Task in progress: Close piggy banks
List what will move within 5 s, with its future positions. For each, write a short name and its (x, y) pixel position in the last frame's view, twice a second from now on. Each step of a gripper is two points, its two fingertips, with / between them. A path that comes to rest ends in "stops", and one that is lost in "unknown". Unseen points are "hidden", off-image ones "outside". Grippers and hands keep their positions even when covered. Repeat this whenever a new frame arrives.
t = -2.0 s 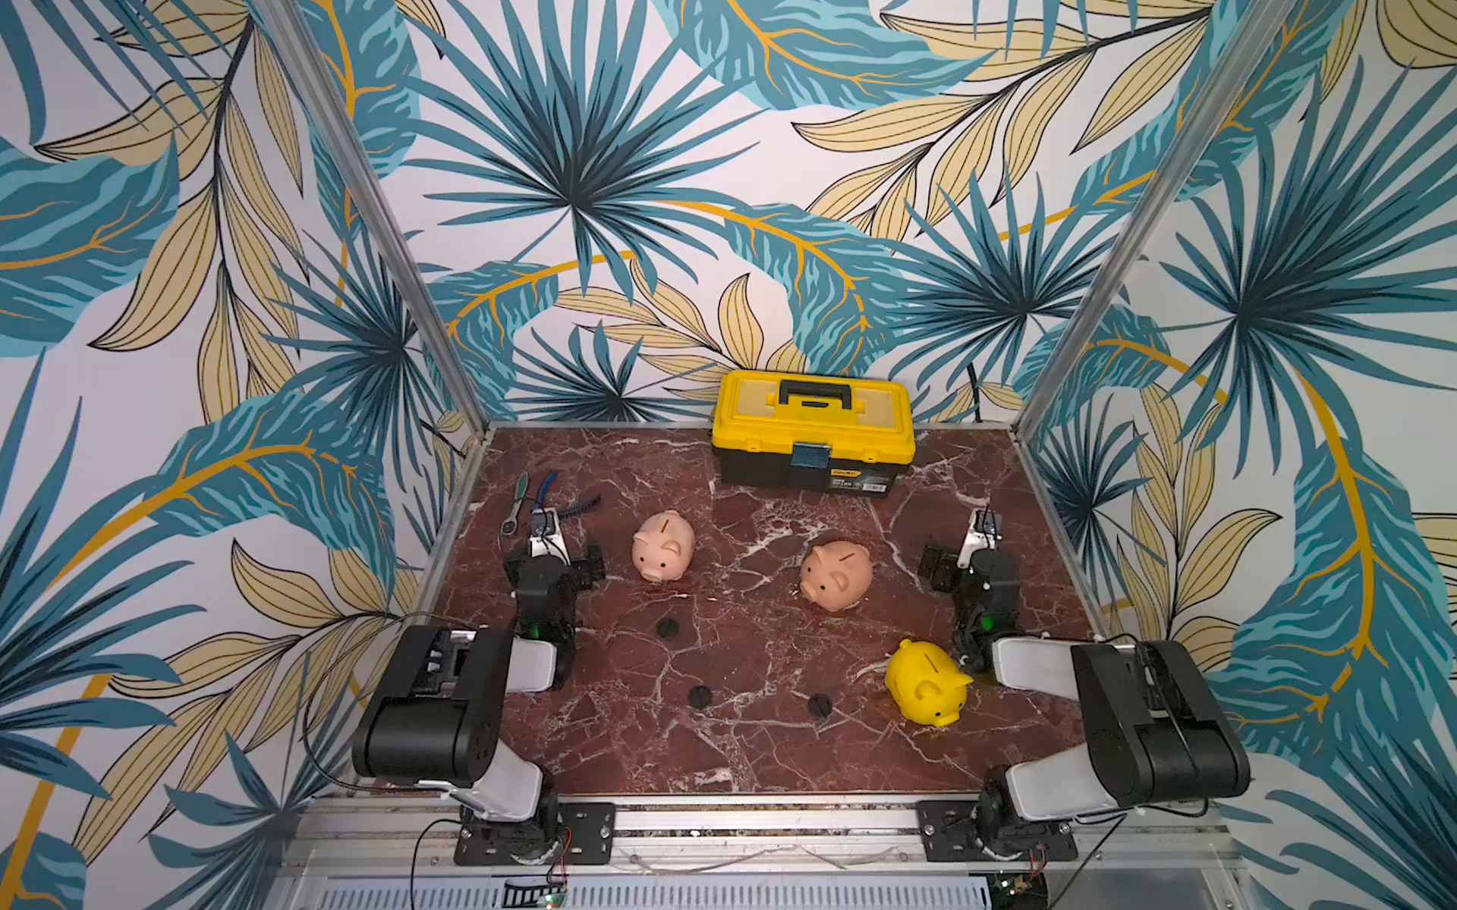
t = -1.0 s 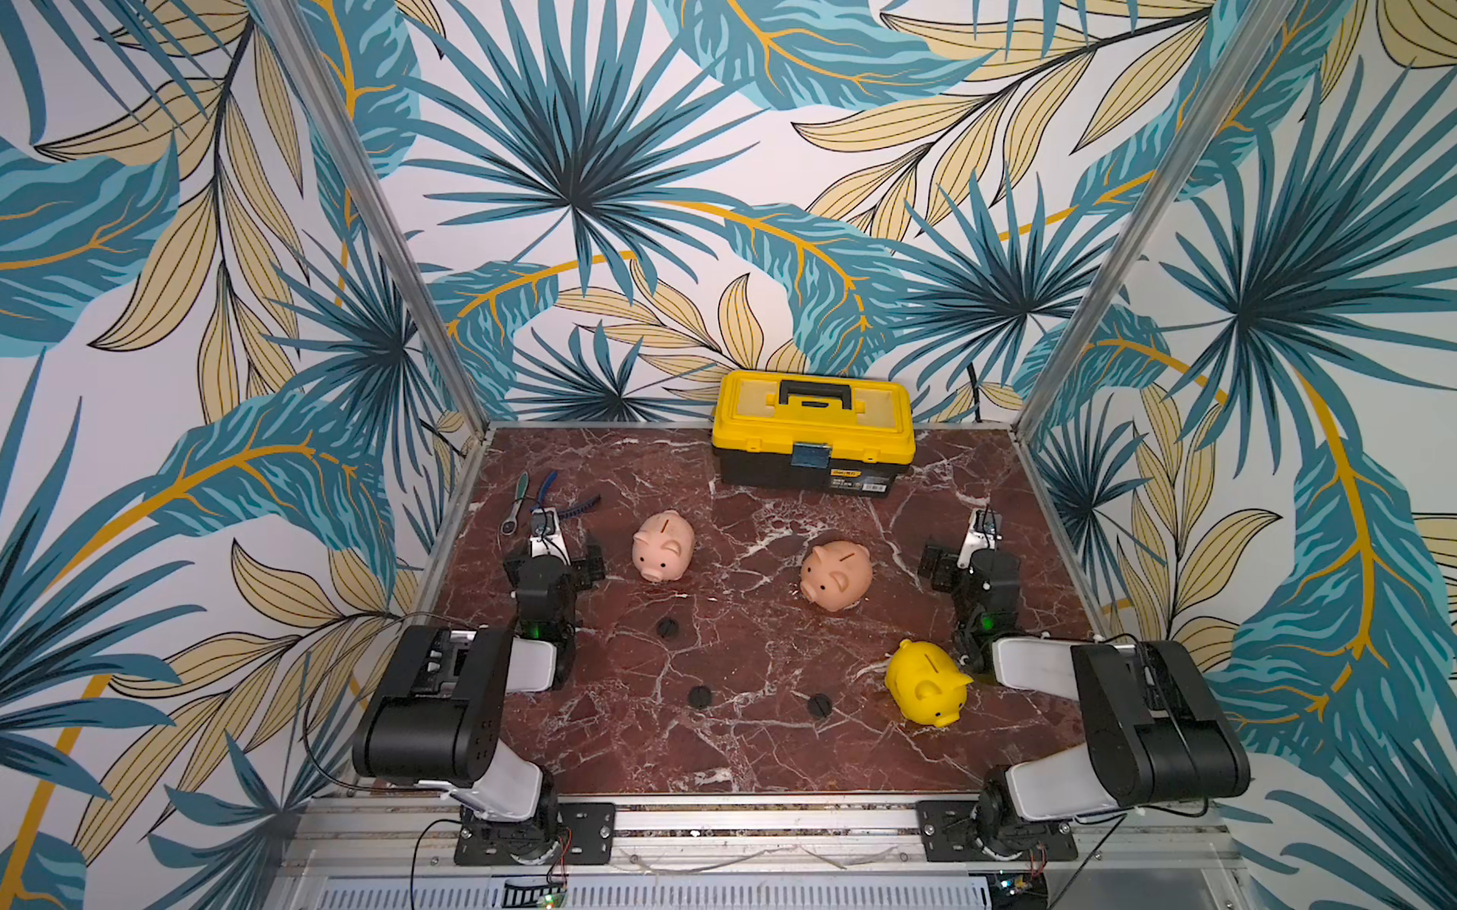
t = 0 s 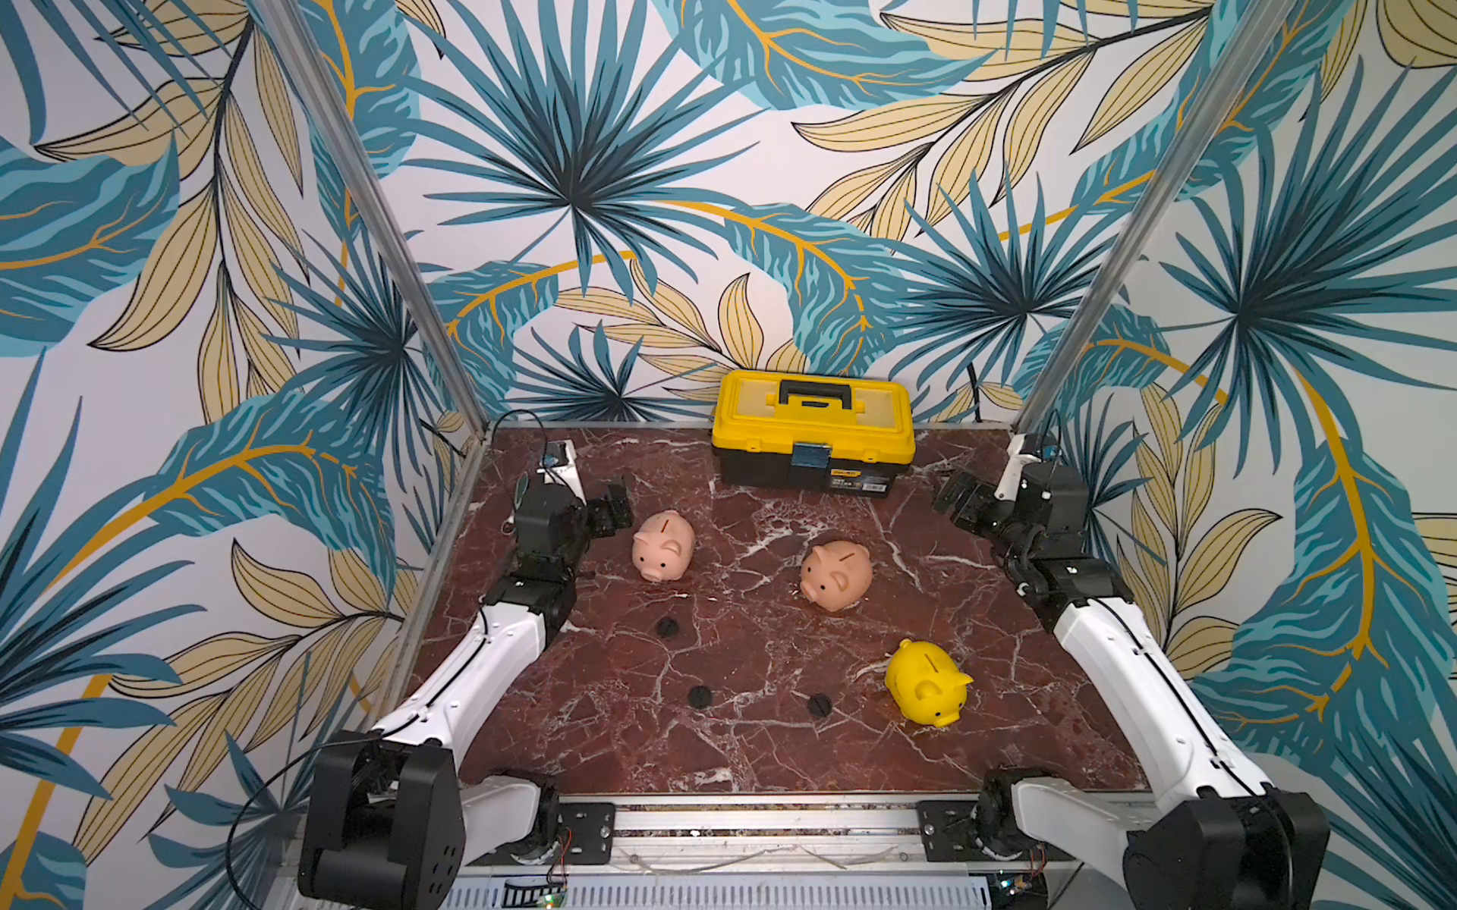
light pink piggy bank: (662, 546) (662, 546) (662, 546) (662, 546) (662, 546) (667, 546) (648, 538) (620, 542) (612, 553) stops
robot's left gripper: (562, 485)/(622, 478) (633, 506)/(687, 517) (644, 524)/(696, 535) (639, 531)/(691, 543) (636, 538)/(687, 550) (640, 539)/(683, 549) (618, 537)/(661, 533) (585, 553)/(626, 537) stops
robot's right gripper: (937, 474)/(989, 497) (862, 506)/(903, 520) (827, 518)/(868, 526) (812, 522)/(856, 526) (807, 527)/(852, 529) (797, 526)/(841, 526) (758, 539)/(797, 536) (692, 577)/(723, 577) (664, 595)/(683, 597) (654, 609)/(670, 611) (652, 614)/(662, 615)

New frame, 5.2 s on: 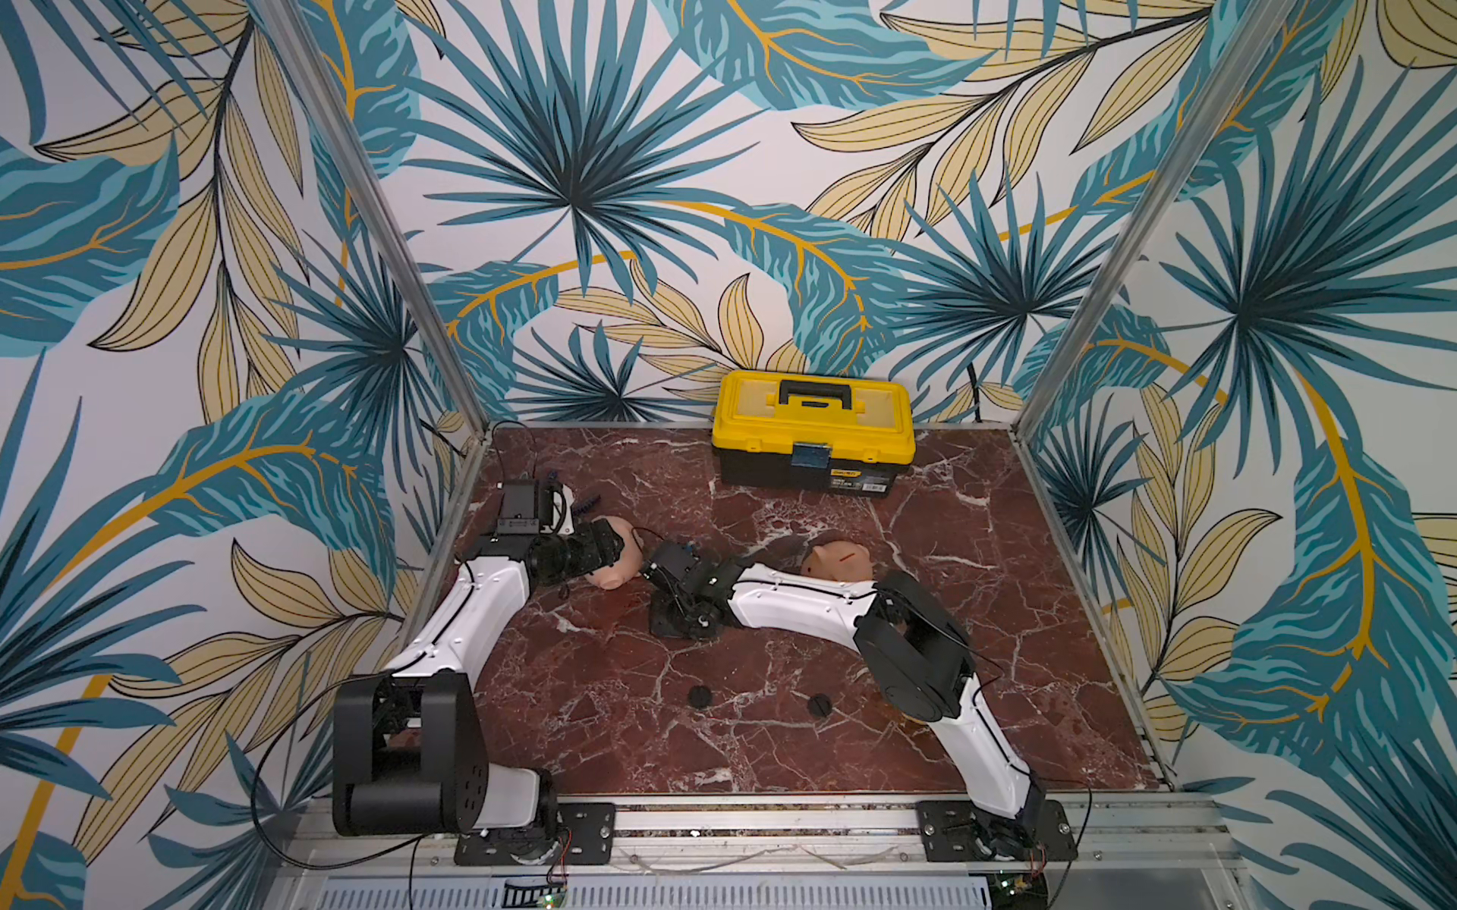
light pink piggy bank: (610, 553) (610, 553) (640, 551) (668, 558) (681, 564) (678, 566) (672, 569) (663, 572) stops
robot's left gripper: (578, 560)/(619, 542) (578, 560)/(619, 542) (589, 559)/(628, 541) (646, 566)/(677, 551) (652, 570)/(682, 554) (644, 580)/(679, 559) (632, 583)/(670, 561) (615, 581)/(658, 560) (611, 581)/(655, 559) (613, 576)/(658, 555) (628, 557)/(672, 539)
robot's right gripper: (658, 626)/(667, 627) (667, 628)/(674, 628) (703, 632)/(706, 632) (748, 640)/(751, 640) (751, 641)/(757, 640) (749, 642)/(757, 641) (748, 642)/(757, 641) (749, 642)/(756, 641) (751, 643)/(752, 643) (754, 624)/(755, 624) (766, 604)/(767, 604)

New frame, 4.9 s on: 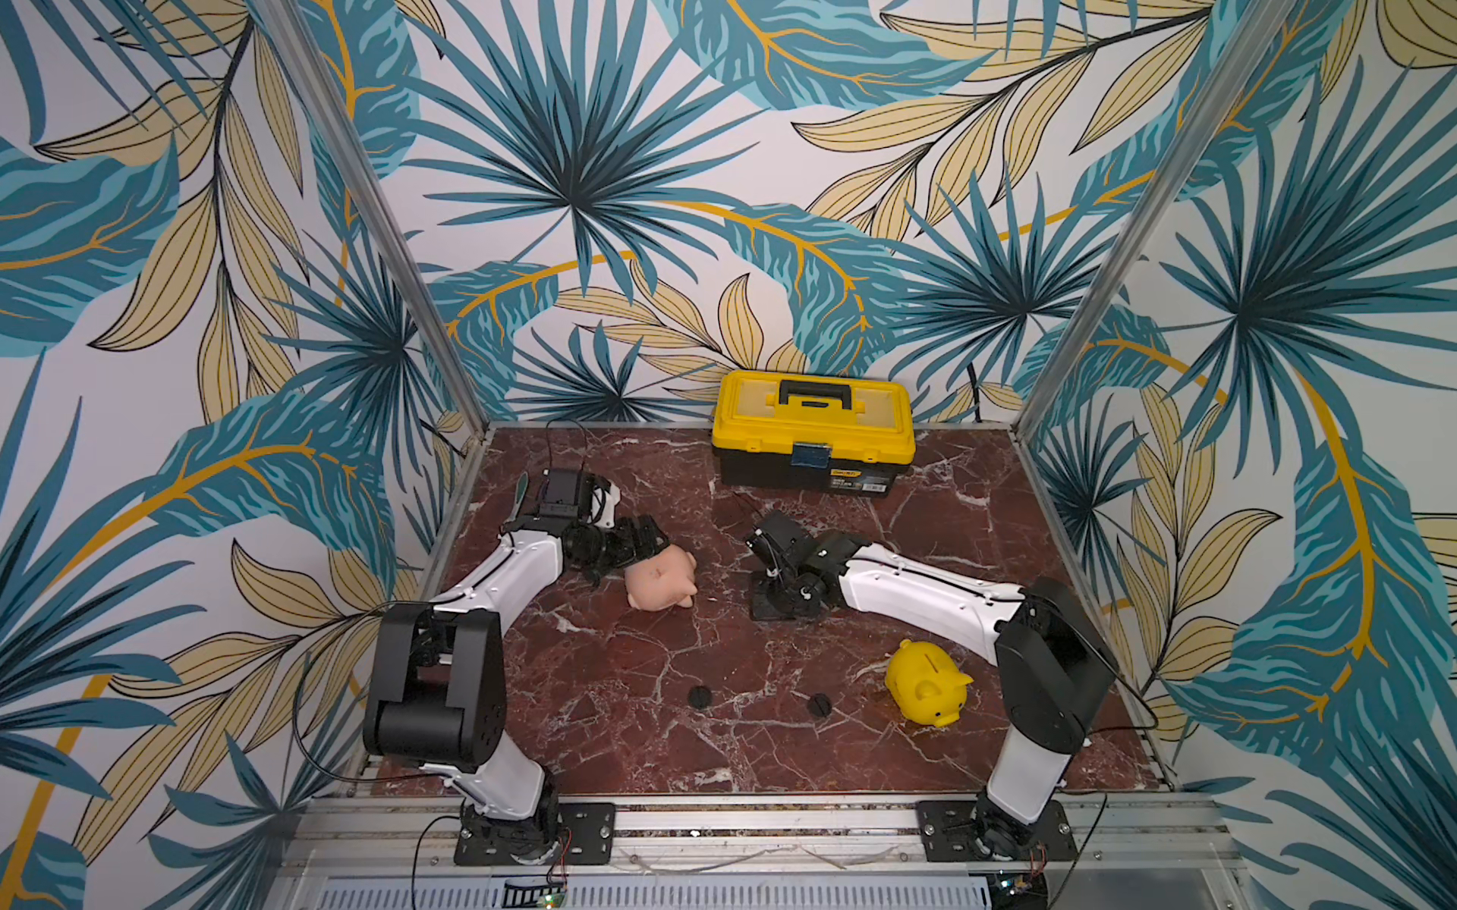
robot's left gripper: (624, 560)/(668, 542) (641, 544)/(682, 528) (670, 514)/(712, 506) (641, 497)/(692, 487) (632, 539)/(683, 525) (638, 564)/(687, 561) (637, 565)/(687, 566) (632, 568)/(684, 565) (630, 570)/(683, 563) (631, 574)/(684, 568) (661, 574)/(706, 569)

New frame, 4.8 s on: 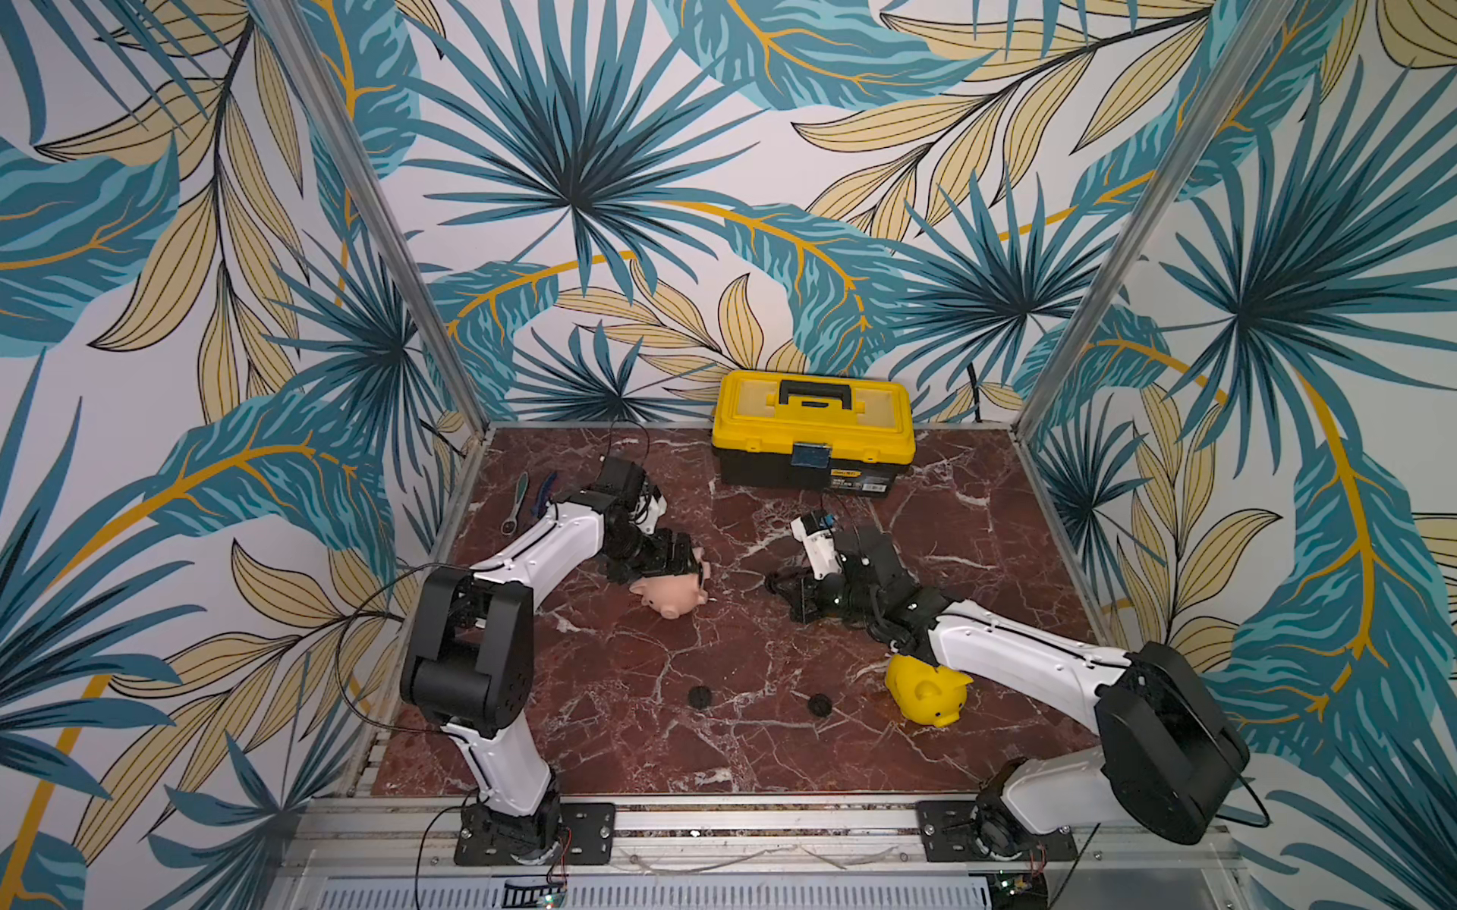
light pink piggy bank: (672, 585) (694, 589) (697, 591) (697, 595) (702, 600) stops
black round plug: (774, 582) (769, 587) (754, 587) (750, 597) (756, 610) (748, 618) stops
robot's left gripper: (648, 575)/(696, 569) (673, 574)/(714, 572) (675, 575)/(718, 575) (676, 580)/(721, 584) (680, 581)/(725, 591) (692, 587)/(734, 600) stops
robot's right gripper: (773, 584)/(773, 584) (769, 589)/(769, 589) (754, 590)/(754, 590) (749, 599)/(749, 599) (755, 611)/(756, 611) (754, 622)/(755, 621) (749, 614)/(750, 613) stops

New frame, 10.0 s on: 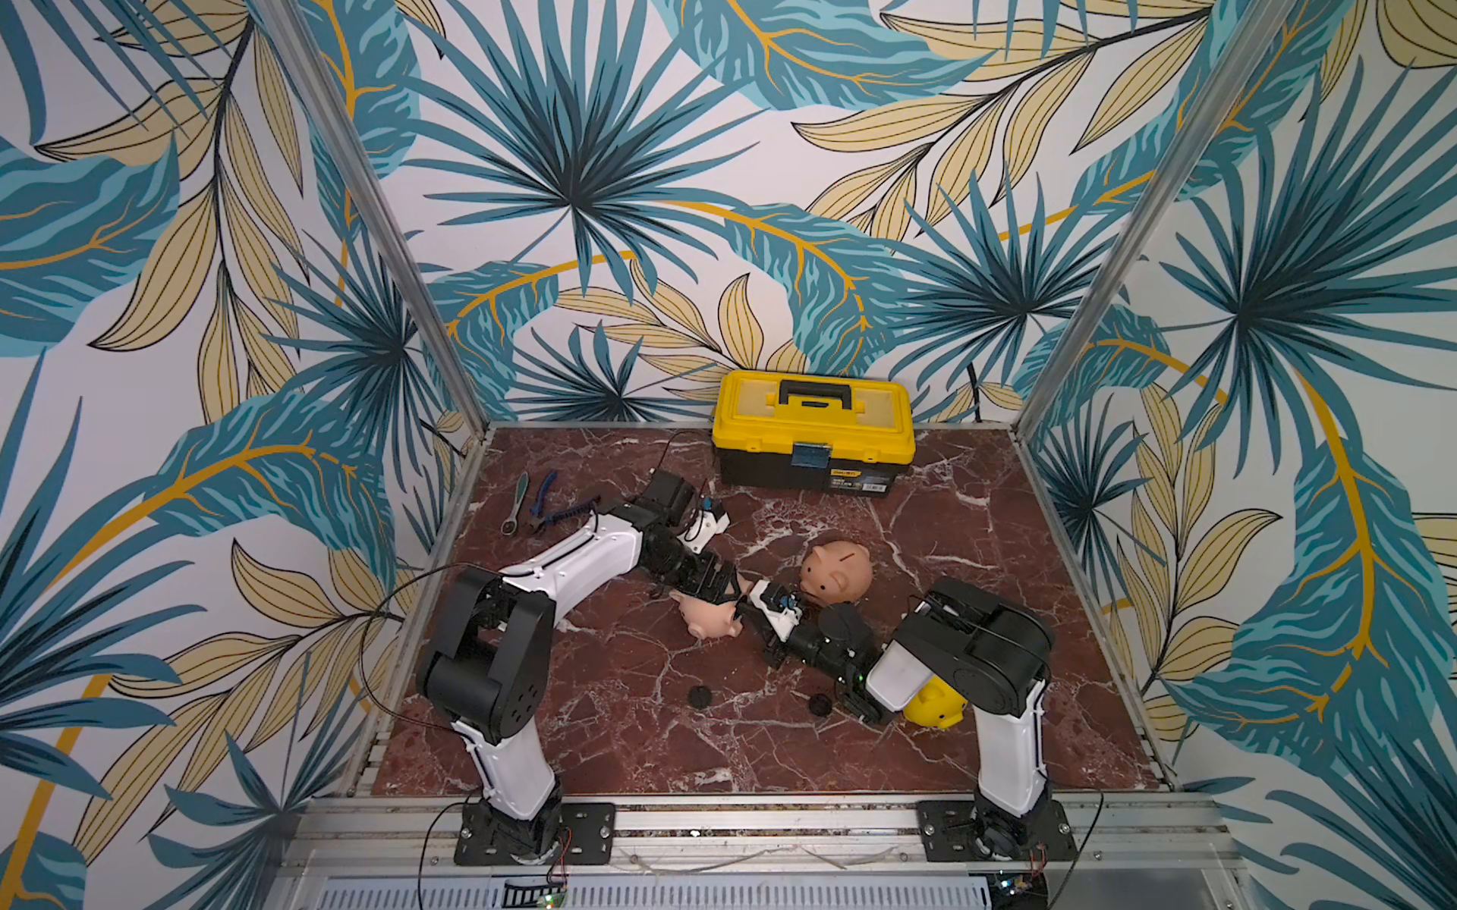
light pink piggy bank: (710, 603) (710, 603) (710, 603) (713, 601) (711, 597) (699, 589) (678, 580) stops
robot's left gripper: (696, 581)/(739, 595) (696, 582)/(739, 596) (696, 581)/(739, 596) (698, 578)/(741, 592) (695, 577)/(738, 590) (676, 567)/(722, 574) (650, 554)/(699, 552) (641, 552)/(693, 548) (639, 541)/(695, 540) (661, 600)/(720, 599) (652, 595)/(704, 590)
robot's right gripper: (737, 607)/(737, 607) (736, 609)/(736, 609) (736, 608)/(737, 608) (739, 602)/(739, 602) (739, 599)/(740, 599) (746, 585)/(753, 582) (762, 585)/(769, 582) (771, 583)/(779, 580) (776, 576)/(786, 572) (799, 561)/(816, 556) (823, 569)/(842, 565)

